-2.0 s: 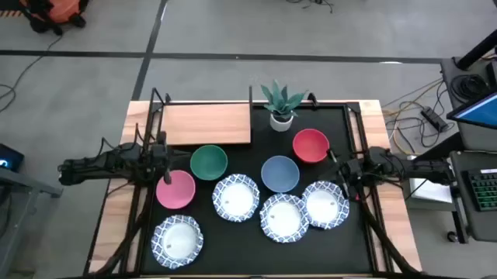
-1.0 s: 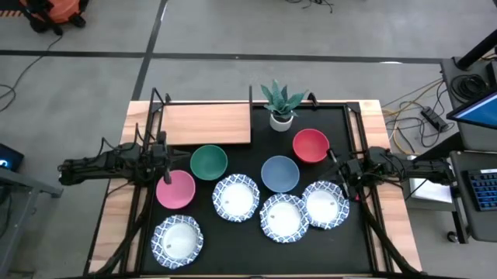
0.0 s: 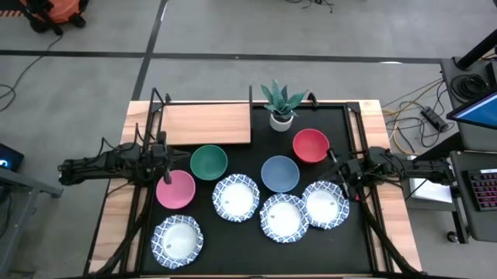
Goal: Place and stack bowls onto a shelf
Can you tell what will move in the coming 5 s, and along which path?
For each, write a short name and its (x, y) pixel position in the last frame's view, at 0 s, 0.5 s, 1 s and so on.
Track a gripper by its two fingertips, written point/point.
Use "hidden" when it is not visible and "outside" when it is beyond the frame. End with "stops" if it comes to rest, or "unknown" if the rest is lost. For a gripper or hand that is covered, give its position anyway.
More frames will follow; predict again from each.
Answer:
left gripper: (191, 153)/(191, 155) (186, 148)/(186, 150) (168, 132)/(169, 134) (163, 128)/(165, 130) (194, 142)/(195, 144) (225, 167)/(225, 169) (229, 196)/(228, 199) (236, 208)/(234, 217) (239, 212)/(237, 226) (238, 213)/(237, 226) (237, 215)/(237, 221)
right gripper: (318, 176)/(319, 178) (318, 173)/(318, 175) (318, 160)/(318, 162) (322, 159)/(322, 161) (333, 150)/(333, 152) (338, 154)/(338, 157) stops

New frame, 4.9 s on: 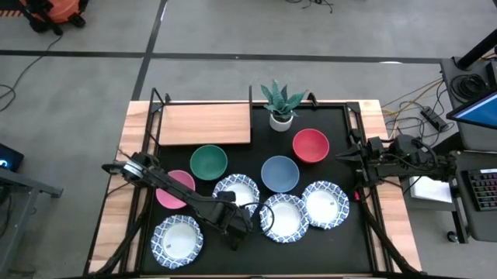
blue patterned paper plate: (236, 198) (236, 198) (235, 194) (234, 189) (224, 161) (201, 126) (189, 117) (187, 120) stops
left gripper: (238, 215)/(237, 222) (237, 215)/(237, 219) (234, 212)/(234, 215) (231, 209)/(231, 212) (222, 180)/(222, 183) (206, 143)/(206, 146) (198, 132)/(199, 136) (195, 132)/(199, 138) (193, 133)/(199, 141) (201, 149)/(207, 159) (209, 166)/(214, 177)
right gripper: (335, 156)/(335, 158) (335, 156)/(335, 158) (333, 156)/(333, 158) (332, 156)/(332, 159) (331, 157)/(331, 159) (330, 157)/(330, 159) (330, 157)/(330, 159) (330, 157)/(330, 159) (330, 157)/(330, 159) (326, 159)/(326, 161) (322, 161)/(322, 163)

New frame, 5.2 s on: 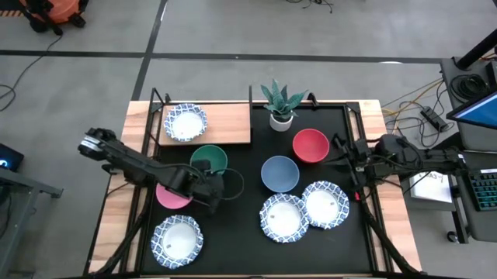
green bowl: (209, 163) (210, 163) (211, 162) (225, 167) (224, 132) (226, 118) stops
left gripper: (212, 172)/(217, 184) (214, 171)/(219, 180) (216, 173)/(217, 176) (223, 181)/(224, 184) (224, 144)/(226, 147) (227, 129)/(228, 133) (226, 130)/(228, 134) (226, 130)/(228, 136) (223, 129)/(226, 139) (217, 136)/(220, 147) (216, 164)/(215, 176)
right gripper: (321, 162)/(321, 164) (320, 162)/(320, 164) (319, 163)/(319, 165) (318, 164)/(318, 167) (317, 164)/(317, 167) (317, 164)/(317, 167) (317, 164)/(317, 167) (317, 164)/(317, 167) (315, 164)/(315, 166) (307, 166)/(308, 168) (288, 176)/(289, 181)

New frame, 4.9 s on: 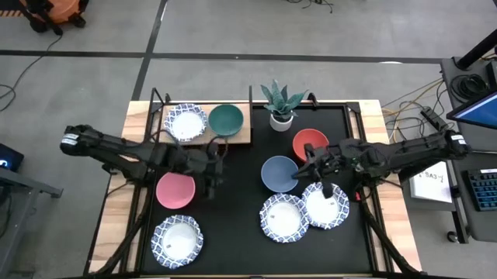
blue bowl: (280, 174) (280, 174) (280, 174) (280, 174) (280, 174) (280, 173) (278, 172) (269, 162) (253, 146) (237, 130) (228, 115)
stack of patterned paper plates: hidden hidden hidden hidden (67, 16) (49, 66) (27, 128) hidden hidden hidden hidden
left gripper: (216, 161)/(216, 173) (215, 175)/(213, 187) (216, 166)/(215, 178) (216, 163)/(215, 175) (215, 162)/(214, 174) (215, 162)/(214, 174) (215, 162)/(214, 174) (212, 159)/(212, 170) (206, 154)/(207, 165) (201, 149)/(203, 159) (195, 147)/(197, 157)
right gripper: (291, 175)/(292, 178) (276, 181)/(279, 190) (267, 178)/(266, 189) (267, 177)/(262, 188) (268, 177)/(260, 186) (267, 177)/(261, 184) (266, 177)/(261, 181) (259, 170)/(256, 173) (250, 157)/(248, 160) (241, 144)/(239, 147) (230, 130)/(228, 134)

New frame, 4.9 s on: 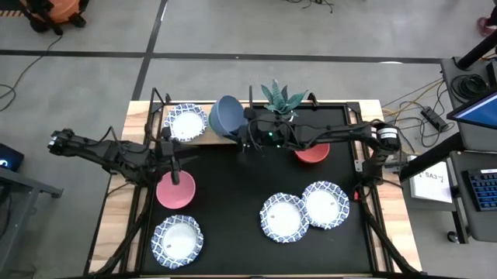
left gripper: (196, 147)/(198, 157) (191, 144)/(194, 154) (191, 144)/(194, 154) (191, 144)/(194, 154) (191, 144)/(194, 154) (192, 145)/(196, 155) (204, 145)/(208, 156) (219, 139)/(223, 147) (233, 128)/(237, 133) (239, 121)/(242, 124) (242, 122)/(245, 125)
right gripper: (230, 132)/(228, 136) (230, 125)/(228, 128) (230, 125)/(228, 129) (224, 119)/(221, 127) (221, 124)/(220, 128) (222, 128)/(221, 131) (241, 146)/(241, 148) (260, 160)/(260, 163) (271, 166)/(271, 169) (275, 169)/(275, 171) (275, 169)/(275, 171)

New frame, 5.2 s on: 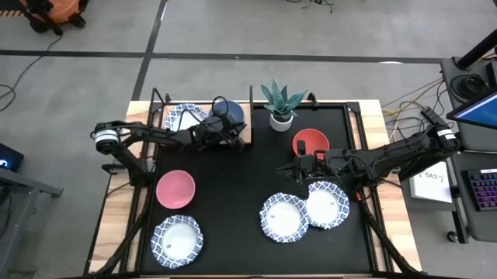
pink bowl: (175, 189) (175, 189) (175, 189) (175, 189) (175, 189) (175, 189) (187, 188) (208, 153) (223, 125) (226, 115) (226, 115)
left gripper: (244, 123)/(246, 126) (238, 121)/(240, 124) (208, 159)/(210, 164) (195, 184)/(200, 190) (186, 195)/(194, 203) (186, 198)/(190, 201) (193, 199)/(196, 202) (211, 165)/(213, 168) (223, 138)/(225, 141) (225, 127)/(227, 130) (224, 127)/(225, 130)
right gripper: (275, 169)/(275, 171) (276, 170)/(276, 172) (277, 174)/(277, 176) (278, 176)/(278, 179) stops

